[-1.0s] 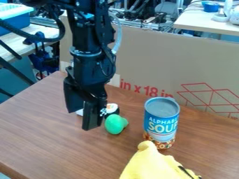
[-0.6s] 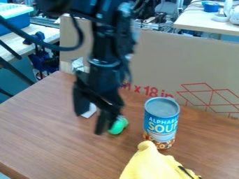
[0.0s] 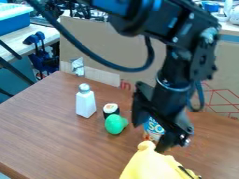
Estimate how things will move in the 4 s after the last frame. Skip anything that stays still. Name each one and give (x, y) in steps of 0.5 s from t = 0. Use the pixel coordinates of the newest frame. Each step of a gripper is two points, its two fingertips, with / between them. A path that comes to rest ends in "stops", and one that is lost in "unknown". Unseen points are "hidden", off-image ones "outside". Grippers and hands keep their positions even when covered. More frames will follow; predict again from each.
yellow cloth with black strips: (158, 170) (158, 170) (158, 170) (144, 170) (122, 169) (100, 169) (83, 166) (74, 161) (65, 155)
black robot gripper: (137, 125)/(159, 151) (160, 147)/(185, 173) outside outside outside outside (73, 162)/(87, 172) (57, 142)/(70, 156) (41, 122)/(54, 140)

